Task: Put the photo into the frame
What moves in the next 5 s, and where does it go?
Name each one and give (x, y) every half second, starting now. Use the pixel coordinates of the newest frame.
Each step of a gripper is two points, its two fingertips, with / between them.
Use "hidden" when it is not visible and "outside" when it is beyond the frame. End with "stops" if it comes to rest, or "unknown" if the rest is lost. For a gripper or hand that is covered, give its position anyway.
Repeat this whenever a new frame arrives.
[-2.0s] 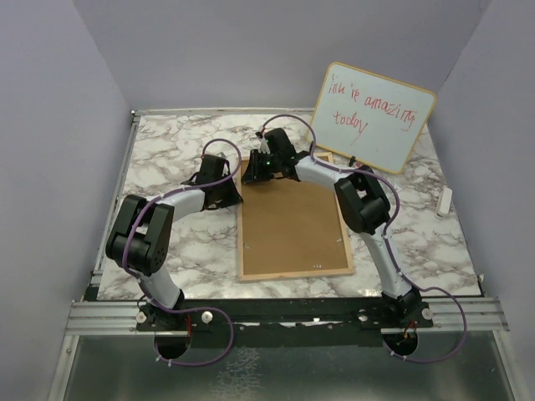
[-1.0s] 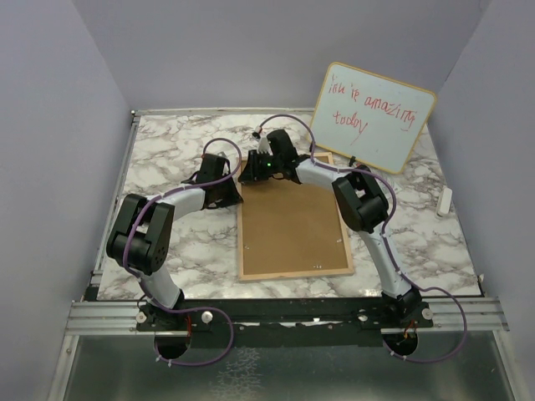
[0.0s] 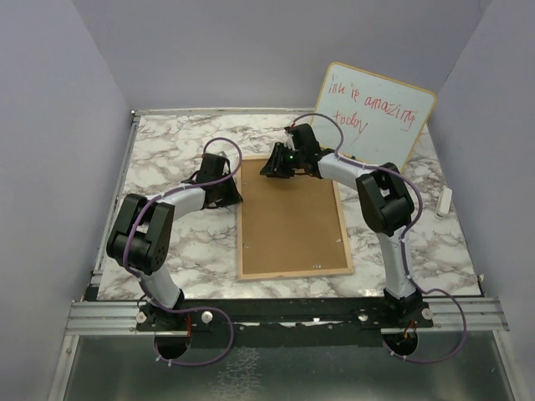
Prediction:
robot's left gripper: (237, 200)/(240, 199) (237, 201)/(240, 200) (230, 212)/(240, 207) (220, 192)/(236, 185) (231, 188)/(235, 186) (232, 188)/(236, 187) (232, 188)/(236, 187) (225, 188)/(238, 183) (218, 197)/(236, 190) (229, 219)/(240, 214) (235, 217)/(237, 216)
robot's right gripper: (261, 174)/(266, 176) (259, 185)/(264, 189) (271, 160)/(277, 164) (266, 168)/(270, 170) (261, 168)/(265, 171) (259, 166)/(263, 169) (258, 166)/(262, 168) (263, 152)/(274, 157) (296, 200)/(307, 204) (307, 249)/(317, 250) (311, 262)/(319, 262)

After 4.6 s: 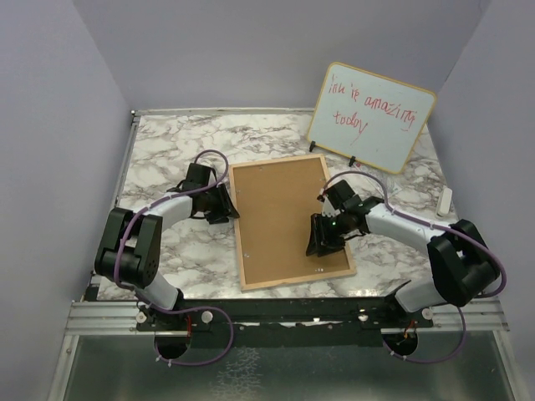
wooden picture frame with brown backing: (288, 219) (288, 219) (288, 219) (288, 220) (288, 221) (288, 221) (288, 221) (288, 221) (273, 215) (242, 195) (239, 193)
robot's left gripper: (230, 219)/(239, 215) (235, 217)/(237, 216) (235, 217)/(237, 216) (237, 217)/(239, 215) (237, 216)/(240, 215) (237, 216)/(239, 214) (223, 207)/(232, 203) (214, 213)/(233, 205) (212, 210)/(231, 202) (200, 230)/(219, 218) (191, 238)/(209, 223)
robot's right gripper: (308, 253)/(318, 254) (313, 264)/(321, 264) (314, 267)/(321, 267) (312, 271)/(318, 272) (312, 271)/(316, 272) (309, 264)/(314, 264) (333, 220)/(356, 227) (326, 243)/(349, 250) (306, 242)/(326, 251) (262, 225)/(279, 232) (265, 188)/(285, 192)

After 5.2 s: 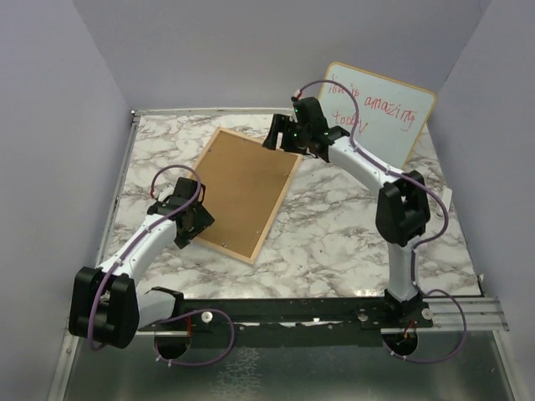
wooden picture frame with brown backing: (237, 193) (237, 193) (237, 193) (250, 205) (264, 219) (274, 220) (278, 219) stops
robot's left gripper: (190, 240)/(208, 225) (196, 243)/(213, 229) (198, 243)/(215, 228) (198, 245)/(215, 234) (199, 246)/(216, 238) (208, 236)/(225, 230) (207, 233)/(220, 228) (209, 233)/(214, 230) (209, 233)/(214, 231) (210, 231)/(214, 229) (211, 229)/(216, 225)
robot's right gripper: (265, 146)/(285, 149) (275, 139)/(293, 138) (270, 153)/(286, 149) (292, 175)/(307, 170) (314, 206)/(332, 206) (323, 208)/(344, 212) (292, 212)/(298, 212) (233, 243)/(238, 242) (226, 252)/(227, 252) (230, 254)/(233, 252) (230, 245)/(235, 241)

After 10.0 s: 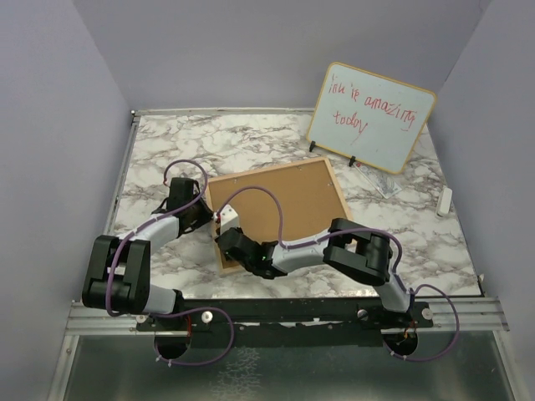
wooden picture frame with brown backing: (278, 211) (278, 211) (278, 211) (279, 212) (280, 214) (277, 216) (276, 216) (275, 218) (269, 232) (268, 236) (268, 236)
robot's left gripper: (212, 219)/(216, 217) (213, 220)/(216, 217) (213, 220)/(216, 217) (212, 220)/(215, 217) (211, 224)/(215, 221) (203, 177)/(224, 168) (232, 161)/(252, 160) (239, 175)/(254, 175) (228, 201)/(236, 201) (225, 208)/(234, 206) (223, 207)/(235, 204)
robot's right gripper: (223, 238)/(223, 238) (228, 241)/(229, 240) (221, 239)/(222, 239) (221, 238)/(221, 238) (246, 242)/(251, 240) (290, 236)/(305, 238) (324, 230)/(346, 244) (316, 232)/(337, 247) (318, 237)/(335, 246) (326, 244)/(344, 254) (321, 244)/(334, 253)

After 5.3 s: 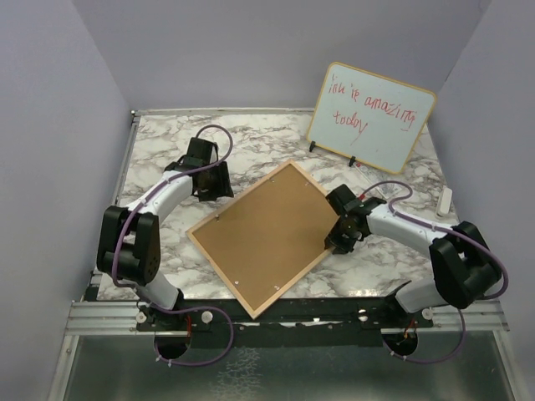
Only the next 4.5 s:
wooden picture frame with brown backing: (267, 235) (265, 234) (265, 234) (262, 235) (261, 234) (260, 234) (259, 233) (262, 230) (267, 226) (271, 214)
robot's left gripper: (218, 198)/(233, 195) (248, 205)/(263, 206) (282, 220)/(301, 231) (301, 241)/(322, 260) (297, 248)/(312, 265) (300, 244)/(307, 253) (295, 240)/(302, 248) (293, 239)/(297, 244) (293, 236)/(296, 240) (294, 203)/(299, 207)
robot's right gripper: (329, 247)/(334, 251) (330, 239)/(331, 240) (330, 232)/(331, 232) (327, 231)/(328, 232) (327, 228)/(327, 228) (326, 229)/(327, 229) (325, 227)/(325, 228) (324, 225)/(324, 226) (321, 209)/(341, 224) (355, 162)/(372, 183)

